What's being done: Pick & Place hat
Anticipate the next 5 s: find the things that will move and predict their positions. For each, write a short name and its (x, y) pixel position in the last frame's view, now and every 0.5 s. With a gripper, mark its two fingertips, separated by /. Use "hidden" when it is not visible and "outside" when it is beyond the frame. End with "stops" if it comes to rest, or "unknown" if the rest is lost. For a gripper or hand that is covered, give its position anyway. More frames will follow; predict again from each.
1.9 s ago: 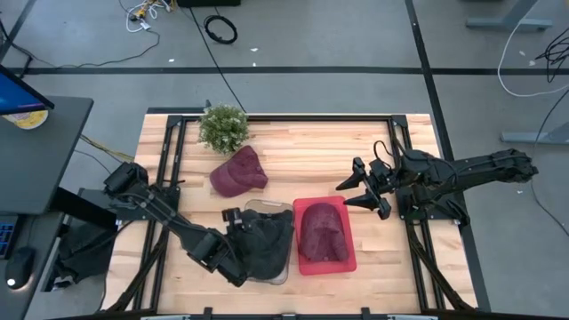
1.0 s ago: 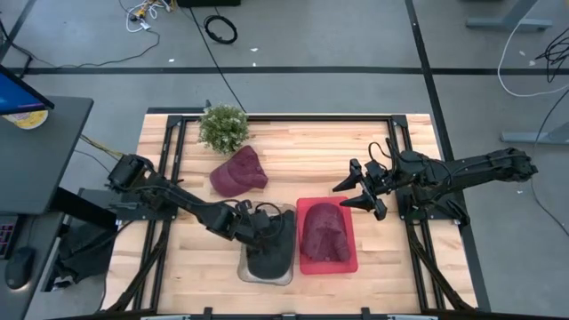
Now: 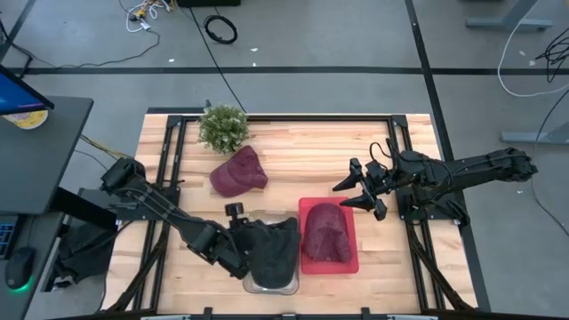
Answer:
maroon cap: (239, 173) (239, 173) (239, 173) (239, 173) (240, 173) (247, 173) (257, 173) (268, 179) (281, 210) (302, 230) (307, 233)
robot's left gripper: (255, 223)/(257, 230) (244, 205)/(246, 212) (238, 184)/(240, 188) (247, 177)/(248, 184) (242, 169)/(246, 180) (241, 177)/(242, 180) (260, 173)/(260, 173) (270, 192)/(270, 192) (281, 224)/(281, 224) (295, 243)/(295, 243) (296, 241)/(296, 241)
robot's right gripper: (340, 204)/(333, 190) (339, 196)/(333, 182) (336, 184)/(332, 169) (333, 166)/(332, 151) (333, 158)/(333, 144) (333, 157)/(333, 143) (333, 156)/(333, 143) (333, 157)/(333, 146) (336, 164)/(333, 152) (343, 189)/(335, 176) (329, 207)/(324, 193)

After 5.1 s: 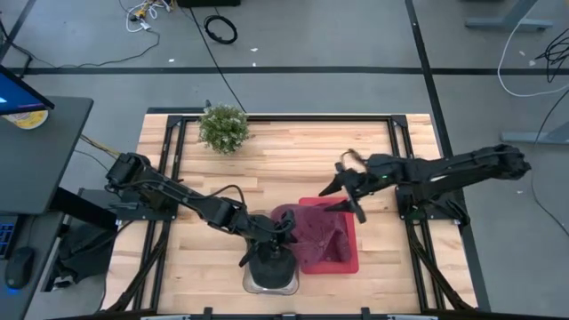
maroon cap: (308, 233) (306, 234) (304, 232) (303, 223) (307, 225) (318, 227) (324, 227) (321, 230) (318, 232) (319, 235) (320, 240)
robot's left gripper: (296, 241)/(296, 241) (295, 241)/(295, 241) (295, 239)/(294, 239) (294, 219)/(292, 225) (277, 210)/(277, 223) (263, 215)/(265, 227) (253, 239)/(256, 251) (249, 243)/(251, 256) (249, 242)/(251, 255) (250, 241)/(252, 254) (254, 237)/(256, 250)
robot's right gripper: (325, 209)/(320, 196) (307, 223)/(305, 210) (305, 216)/(305, 216) (313, 205)/(313, 205) (321, 212)/(321, 212) (335, 222)/(335, 222) (342, 221)/(342, 221) (337, 231)/(337, 231) (332, 235)/(334, 233) (333, 246)/(336, 237) (331, 247)/(331, 236)

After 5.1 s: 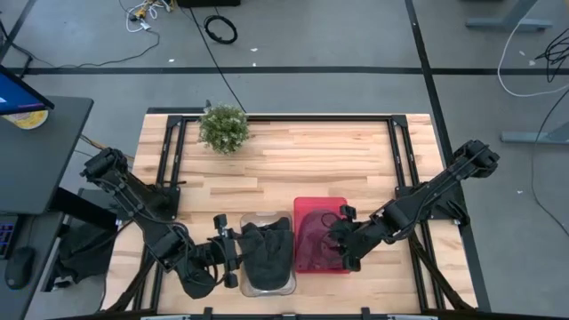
robot's left gripper: (255, 235)/(257, 248) (256, 217)/(259, 229) (260, 197)/(261, 208) (247, 170)/(248, 181) (246, 162)/(247, 173) (239, 163)/(240, 173) (231, 169)/(230, 179) (221, 176)/(221, 186) stops
robot's right gripper: (329, 249)/(329, 237) (317, 246)/(314, 234) (307, 222)/(303, 211) (302, 200)/(299, 190) (295, 190)/(293, 179) (327, 176)/(325, 165) (366, 172)/(364, 160) (370, 181)/(368, 171) (365, 185)/(362, 175) (356, 191)/(354, 181) (356, 191)/(354, 182)

